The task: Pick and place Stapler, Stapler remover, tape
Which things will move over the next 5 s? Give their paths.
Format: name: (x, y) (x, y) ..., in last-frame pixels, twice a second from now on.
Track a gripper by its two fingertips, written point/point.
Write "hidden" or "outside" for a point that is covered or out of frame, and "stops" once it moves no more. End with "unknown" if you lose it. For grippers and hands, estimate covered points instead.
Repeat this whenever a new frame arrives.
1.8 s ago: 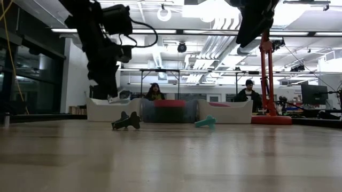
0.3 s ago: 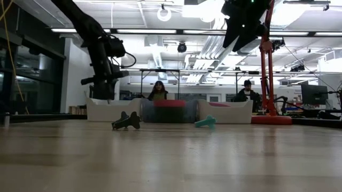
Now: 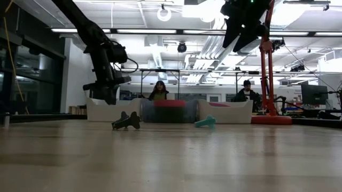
small teal stapler: (206, 122) (206, 122) (206, 122) (206, 122) (206, 122) (206, 122) (206, 122) (206, 122) (205, 122) (204, 122) (199, 102)
robot's left gripper: (112, 106)/(114, 106) (112, 109)/(116, 108) (116, 103)/(120, 102) (123, 96)/(126, 95) stops
robot's right gripper: (224, 48)/(234, 52) (224, 48)/(233, 52) (222, 49)/(228, 53) (213, 75)/(214, 79) (219, 104)/(218, 104) (211, 118)/(209, 117) (211, 123)/(209, 121) (211, 123)/(209, 121) (212, 124)/(211, 122) (211, 123)/(211, 123) (206, 106)/(207, 108)

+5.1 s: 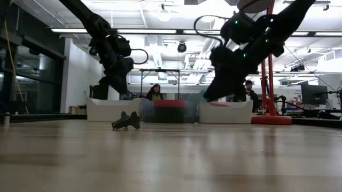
small teal stapler: (198, 97) (193, 55) (192, 36) (192, 30) (191, 29) (191, 29) (191, 29) (191, 31) (189, 31) (188, 32) (185, 34)
robot's left gripper: (124, 95)/(127, 93) (143, 65)/(144, 60) (165, 39)/(164, 33) (181, 28)/(180, 23) (184, 28)/(184, 22) (184, 31)/(184, 23) (185, 32)/(185, 18) (186, 32)/(187, 19) (187, 32)/(188, 19) (186, 32)/(187, 24) (185, 33)/(185, 28)
robot's right gripper: (204, 98)/(206, 101) (198, 58)/(200, 62) (193, 33)/(194, 37) (193, 31)/(193, 35) (193, 30)/(193, 34) (192, 30)/(193, 34) (192, 32)/(193, 36) (192, 32)/(192, 36) (189, 33)/(190, 36) (187, 33)/(187, 36) (187, 33)/(187, 37)

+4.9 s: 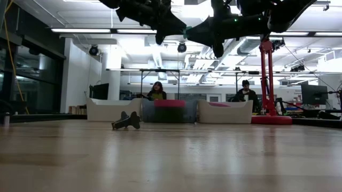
small teal stapler: (186, 33) (181, 41) (153, 66) (133, 81) (117, 93) (104, 102) hidden hidden hidden hidden hidden
robot's left gripper: (185, 32)/(186, 28) (183, 38)/(184, 34) (154, 65)/(157, 63) (118, 83)/(121, 82) (105, 97)/(109, 97) (102, 101)/(111, 100) (108, 93)/(117, 90) (114, 78)/(123, 74) (119, 75)/(129, 70) (121, 71)/(132, 66) (117, 74)/(128, 69)
robot's right gripper: (187, 33)/(187, 37) (187, 34)/(189, 42) (197, 44)/(200, 52) (198, 45)/(200, 52) (198, 46)/(201, 53) (199, 48)/(202, 55) (200, 50)/(203, 58) (200, 51)/(203, 59) (200, 50)/(203, 59) (202, 53)/(205, 62) (204, 55)/(206, 64)

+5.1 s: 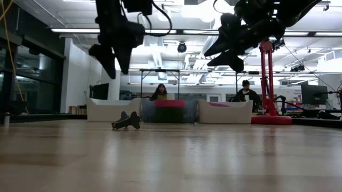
black staple remover: (127, 121) (127, 121) (127, 121) (127, 121) (127, 121) (127, 121) (130, 121) (136, 116) (142, 111) (176, 78) (187, 63)
robot's left gripper: (114, 78)/(125, 74) (116, 90)/(121, 89) (107, 112)/(116, 110) (109, 116)/(118, 116) (116, 126)/(125, 129) (121, 122)/(131, 125) (126, 124)/(136, 126) (129, 126)/(132, 126) (143, 116)/(146, 116) (180, 82)/(182, 81) (190, 66)/(193, 65)
robot's right gripper: (204, 56)/(206, 64) (205, 58)/(208, 66) (206, 59)/(209, 67) (207, 60)/(209, 68) (207, 61)/(210, 69) (208, 62)/(210, 70) (209, 63)/(211, 71) (209, 63)/(212, 71) (210, 64)/(211, 70) (210, 56)/(207, 61) (204, 49)/(201, 55)

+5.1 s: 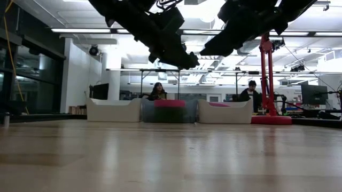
black staple remover: (189, 61) (189, 61) (189, 61) (189, 61) (189, 61) (179, 67) (153, 81) (135, 94) (125, 102) hidden hidden
robot's left gripper: (190, 66)/(193, 65) (191, 66)/(193, 64) (191, 66)/(193, 64) (191, 67)/(193, 65) (191, 67)/(193, 65) (185, 72)/(188, 71) (152, 85)/(155, 85) (123, 96)/(127, 96) (126, 108)/(130, 107) (124, 108)/(136, 106) (127, 97)/(139, 93)
robot's right gripper: (204, 47)/(200, 53) (199, 54)/(193, 61) (193, 58)/(189, 63) (191, 58)/(190, 60) (192, 58)/(191, 60) (194, 56)/(193, 59) (209, 62)/(212, 67) (216, 70)/(219, 75) (219, 74)/(223, 78) (221, 75)/(224, 80) (223, 73)/(226, 81)

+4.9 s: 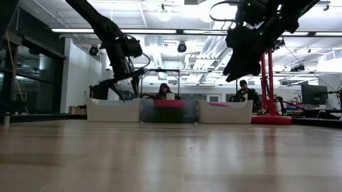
robot's left gripper: (126, 102)/(138, 98) (131, 75)/(142, 70) (122, 50)/(133, 46) (121, 52)/(129, 43) (106, 60)/(112, 46) (92, 65)/(96, 51) (82, 61)/(85, 46) (81, 64)/(85, 51) (81, 75)/(84, 62) (83, 82)/(86, 70) (81, 85)/(84, 74)
robot's right gripper: (223, 75)/(226, 81) (226, 72)/(229, 80) (242, 33)/(237, 48) (254, 11)/(245, 28) (253, 14)/(245, 30) outside/(257, 8) outside/(264, 2) outside outside/(271, 5) outside/(262, 10) outside/(264, 15)

